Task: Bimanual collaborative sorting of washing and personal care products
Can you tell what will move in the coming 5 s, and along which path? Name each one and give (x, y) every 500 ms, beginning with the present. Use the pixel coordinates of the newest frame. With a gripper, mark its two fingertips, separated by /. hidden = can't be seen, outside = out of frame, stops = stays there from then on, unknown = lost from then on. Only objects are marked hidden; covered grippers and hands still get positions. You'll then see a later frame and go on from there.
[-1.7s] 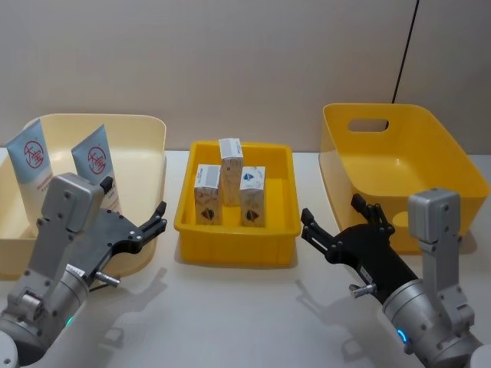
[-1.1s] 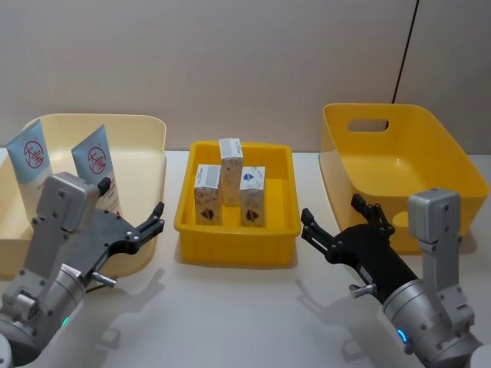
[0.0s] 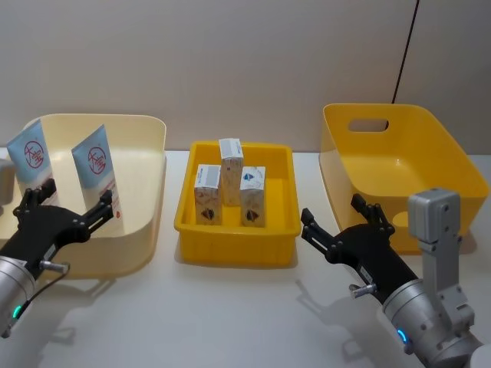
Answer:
blue and white cleanser tube: (99, 182) (99, 182) (99, 182) (99, 182) (101, 180) (104, 178) (104, 178) (106, 154) (108, 124) (116, 100) (149, 103)
robot's left gripper: (48, 179)/(103, 191) (47, 177)/(99, 184) (59, 170)/(107, 176) (72, 162)/(119, 168) (80, 160)/(123, 166) (92, 161)/(114, 164) (96, 162)/(110, 164) (100, 155)/(113, 157) (97, 107)/(111, 111) (109, 72)/(122, 77) (152, 79)/(163, 85)

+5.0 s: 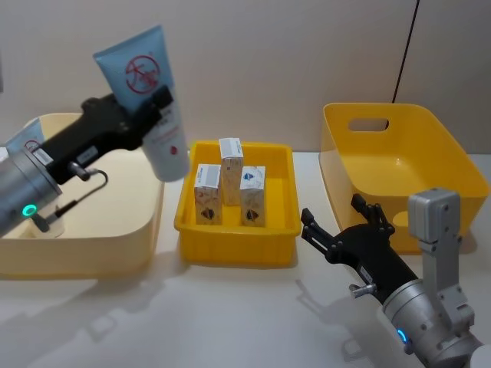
blue and white cleanser tube: (149, 103) (213, 147) (250, 179) (262, 192) (266, 195) (267, 196) stops
robot's left gripper: (152, 79)/(163, 85) (221, 122)/(230, 130) (259, 155)/(268, 164) (271, 165)/(279, 174) (274, 168)/(282, 178) stops
robot's right gripper: (305, 213)/(354, 198) (305, 213)/(354, 197) (302, 212)/(350, 196) (305, 222)/(350, 203) (356, 252)/(397, 230) (361, 259)/(399, 231) (330, 252)/(364, 218) (286, 243)/(315, 204) (253, 241)/(281, 199) (237, 245)/(259, 208) (234, 242)/(250, 214)

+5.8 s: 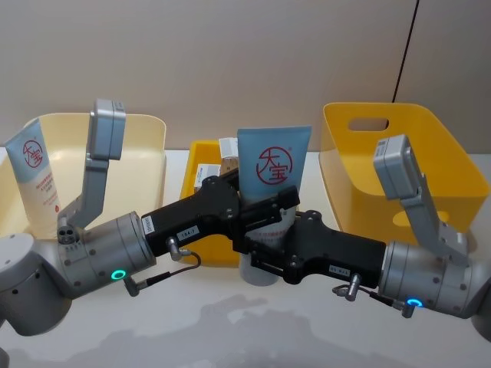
blue and white cleanser tube: (268, 201) (290, 198) (312, 196) (349, 186) (390, 161) (421, 112) (420, 109) (413, 118) (404, 129) (389, 152) (372, 171)
robot's right gripper: (234, 240)/(247, 218) (239, 240)/(251, 220) (272, 230)/(286, 212) (312, 215)/(329, 200) (353, 187)/(372, 176) (387, 131)/(409, 123) (387, 98)/(409, 90) (381, 123)/(402, 118) (376, 148)/(402, 142) (367, 158)/(412, 149) (367, 160)/(414, 150)

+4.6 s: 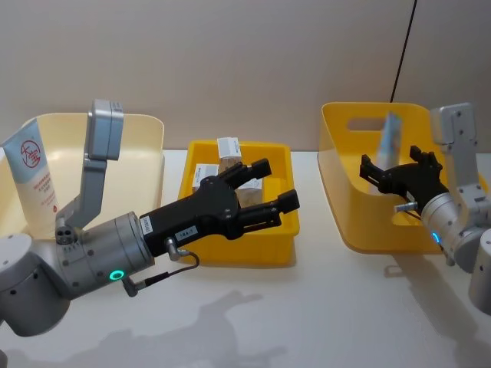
blue and white cleanser tube: (386, 156) (369, 175) stops
robot's left gripper: (267, 159)/(295, 190) (267, 159)/(295, 190) (267, 159)/(295, 190) (267, 159)/(295, 190) (256, 164)/(287, 195) (222, 173)/(260, 202) (185, 178)/(228, 205) (147, 178)/(194, 204) (110, 176)/(161, 201) (105, 176)/(157, 201) (106, 176)/(157, 201)
robot's right gripper: (367, 159)/(413, 149) (367, 158)/(414, 148) (371, 141)/(420, 130) (376, 129)/(427, 117) (352, 156)/(402, 143) (310, 206)/(360, 190) (305, 213)/(354, 198) (305, 213)/(354, 198) (304, 213)/(353, 197) (293, 203)/(341, 186) (279, 194)/(325, 176)

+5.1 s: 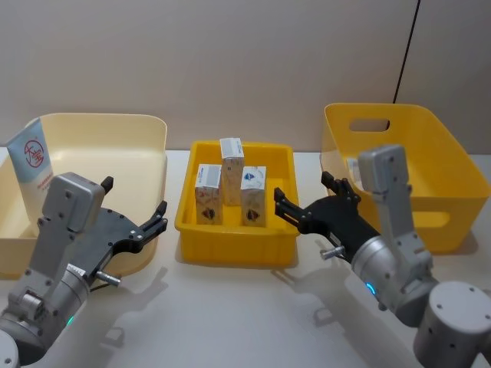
white soap box with blue logo: (252, 196) (252, 196) (252, 196) (252, 196) (252, 196) (257, 196) (262, 196) (265, 196) (265, 196) (266, 188) (267, 169)
robot's right gripper: (276, 192)/(322, 175) (257, 195)/(300, 177) (241, 201)/(283, 182) (241, 201)/(283, 183) (235, 200)/(276, 182) (235, 196)/(276, 179) (240, 194)/(280, 177) (243, 193)/(280, 178) (251, 189)/(272, 181) (253, 186)/(270, 179) (256, 159)/(273, 152)

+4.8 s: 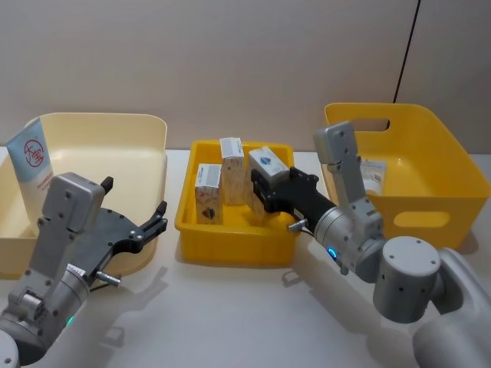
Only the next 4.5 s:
white soap box with blue logo: (267, 182) (277, 142) (313, 101) (358, 95) (383, 122) (409, 149) (405, 176) (407, 183) hidden hidden
robot's right gripper: (254, 173)/(271, 166) (261, 134)/(279, 127) (300, 84)/(320, 78) (355, 71)/(378, 66) (395, 97)/(417, 95) (398, 133)/(419, 132) (386, 150)/(413, 148) (373, 156)/(422, 152) (371, 153)/(422, 150) (367, 134)/(419, 129)

